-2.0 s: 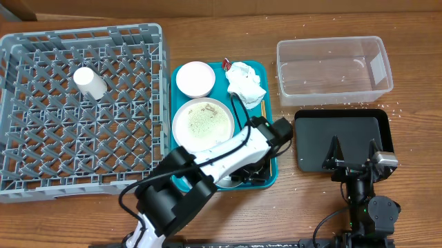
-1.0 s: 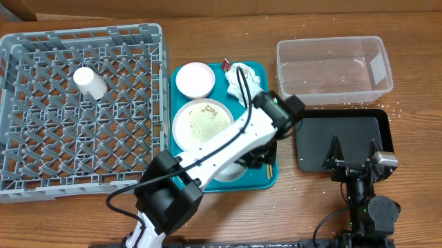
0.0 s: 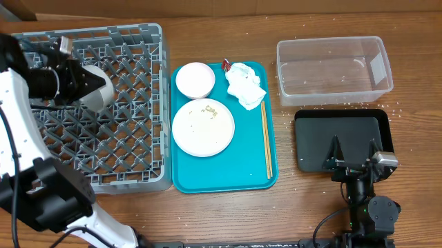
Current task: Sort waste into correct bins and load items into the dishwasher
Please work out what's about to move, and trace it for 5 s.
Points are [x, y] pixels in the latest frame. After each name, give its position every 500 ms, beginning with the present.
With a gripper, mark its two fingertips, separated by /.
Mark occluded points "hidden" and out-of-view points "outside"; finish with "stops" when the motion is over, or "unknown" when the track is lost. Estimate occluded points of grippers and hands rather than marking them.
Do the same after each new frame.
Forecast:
grey-white bowl: [97, 88] [99, 94] [95, 98] [87, 99] [80, 107] [77, 119] [77, 119] [77, 120] [80, 125] stops
robot's left gripper: [105, 82]/[105, 82] [102, 88]/[102, 87] [107, 93]/[107, 92] [83, 98]/[83, 96] [76, 106]/[74, 99] [52, 135]/[51, 118] [58, 106]/[58, 105] [63, 112]/[63, 112] [68, 137]/[68, 137] [63, 105]/[64, 104] [140, 85]/[168, 79]

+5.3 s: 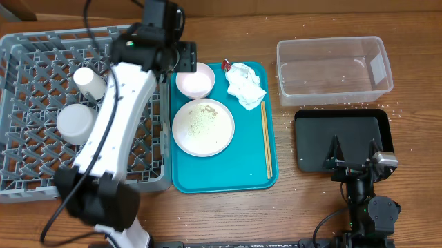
pink bowl: [195, 80] [195, 80] [195, 81] [193, 72] [191, 64] [128, 70] [126, 73] [90, 53] [65, 47] [57, 55] [51, 66]
robot's left gripper: [163, 57]/[189, 56] [181, 61]/[199, 63] [205, 74]/[221, 77] [206, 84]/[217, 86] [209, 70]/[209, 70] [151, 55]/[151, 55] [138, 67]/[138, 67] [87, 46]/[87, 46] [63, 38]/[63, 38] [50, 50]/[50, 50] [47, 60]/[47, 59]

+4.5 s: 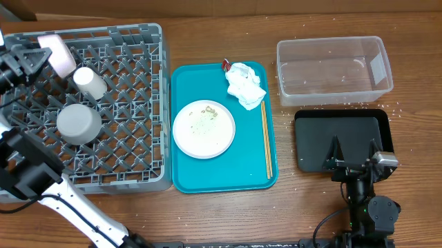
pink bowl: [57, 55] [51, 66] [46, 74] [45, 84] [44, 88] [44, 88] [49, 94] stops
robot's left gripper: [50, 50]/[50, 50] [47, 60]/[47, 59] [41, 89]/[33, 76] [34, 98]/[33, 92] [33, 63]/[33, 63] [33, 61]/[33, 61] [34, 95]/[34, 95] [19, 93]/[19, 93] [43, 71]/[50, 61] [139, 83]/[175, 72] [143, 99]/[179, 85]

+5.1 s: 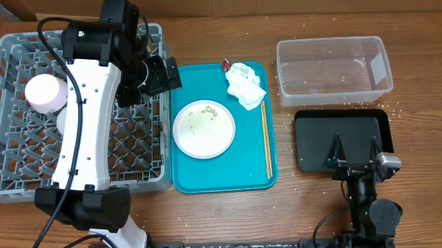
folded white napkin: [247, 92] [247, 92] [247, 92] [247, 92] [247, 92] [247, 92] [247, 92] [248, 92] [257, 89] [300, 99] [335, 117]
robot's left gripper: [143, 99]/[179, 85] [142, 97]/[178, 83] [99, 86]/[135, 68] [90, 88]/[126, 69] stops
robot's right gripper: [336, 135]/[372, 138] [328, 146]/[336, 134] [354, 121]/[364, 111] [268, 48]/[298, 43] [237, 63]/[270, 53] [232, 84]/[254, 75] [233, 93]/[249, 85] [241, 90]/[245, 88] [247, 79]/[247, 79] [292, 81]/[292, 81] [358, 108]/[358, 109]

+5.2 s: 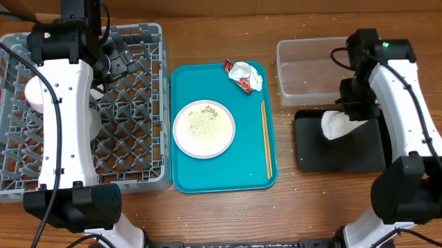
folded white napkin: [342, 124] [331, 109] [321, 93] [313, 81] stops
crumpled white napkin: [245, 75] [245, 75] [245, 75] [245, 75] hidden hidden hidden hidden hidden [306, 72] hidden
robot's right gripper: [350, 116]/[350, 116] [343, 103]/[343, 103] [339, 57]/[339, 57] [317, 30]/[331, 60] [230, 47]/[263, 47] [228, 60]/[259, 55] [237, 69]/[249, 67] [245, 60]/[245, 60] [300, 32]/[300, 32] [312, 26]/[335, 50] [233, 28]/[266, 37]

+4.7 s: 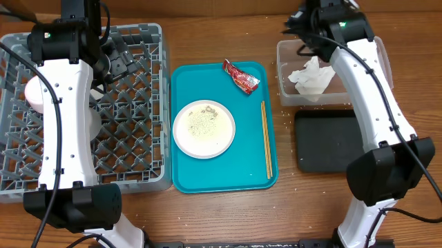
red wrapper: [241, 76] [241, 76] [241, 76] hidden hidden hidden hidden [329, 87] stops
robot's left gripper: [90, 88]/[126, 69] [90, 88]/[126, 69] [90, 88]/[126, 69] [90, 88]/[126, 69] [90, 88]/[126, 69] [90, 88]/[126, 69] [90, 88]/[126, 69] [90, 88]/[126, 69] [90, 88]/[126, 69] [90, 88]/[126, 69] [97, 80]/[130, 58]
robot's right gripper: [293, 20]/[319, 42] [216, 43]/[247, 43] [222, 76]/[247, 66] [230, 83]/[245, 76] [234, 85]/[243, 81] [240, 64]/[240, 64] [320, 42]/[321, 44] [329, 42]/[334, 59] [366, 18]/[377, 59] outside outside

